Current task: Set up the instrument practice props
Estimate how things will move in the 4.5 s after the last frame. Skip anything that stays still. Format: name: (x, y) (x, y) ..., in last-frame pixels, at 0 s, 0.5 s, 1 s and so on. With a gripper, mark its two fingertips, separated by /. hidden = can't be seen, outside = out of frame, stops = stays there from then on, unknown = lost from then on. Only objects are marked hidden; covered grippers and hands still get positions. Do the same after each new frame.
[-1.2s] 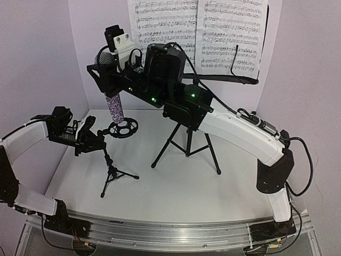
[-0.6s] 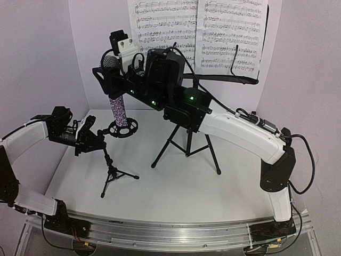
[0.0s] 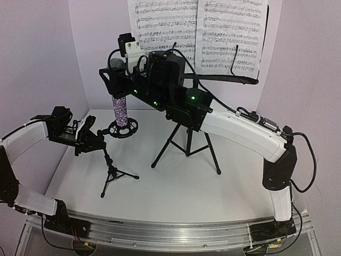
purple glitter microphone: (119, 92) (121, 105) (123, 118) (124, 126) (124, 126) (124, 125) (122, 122) (121, 122) stops
robot's left gripper: (106, 144)/(105, 146) (106, 144)/(106, 145) (106, 143)/(106, 144) (106, 143)/(106, 144) (106, 143)/(106, 144) (106, 142)/(106, 143) (103, 140)/(103, 141) (97, 134)/(103, 151) (73, 129)/(89, 134) (75, 149)/(92, 154)
robot's right gripper: (102, 72)/(115, 68) (105, 98)/(117, 95) (108, 110)/(119, 106) (104, 114)/(123, 106) (117, 119)/(139, 107) (197, 153)/(219, 144) (246, 147)/(268, 147) (248, 149)/(269, 150) (263, 149)/(278, 158) (261, 152)/(276, 157)

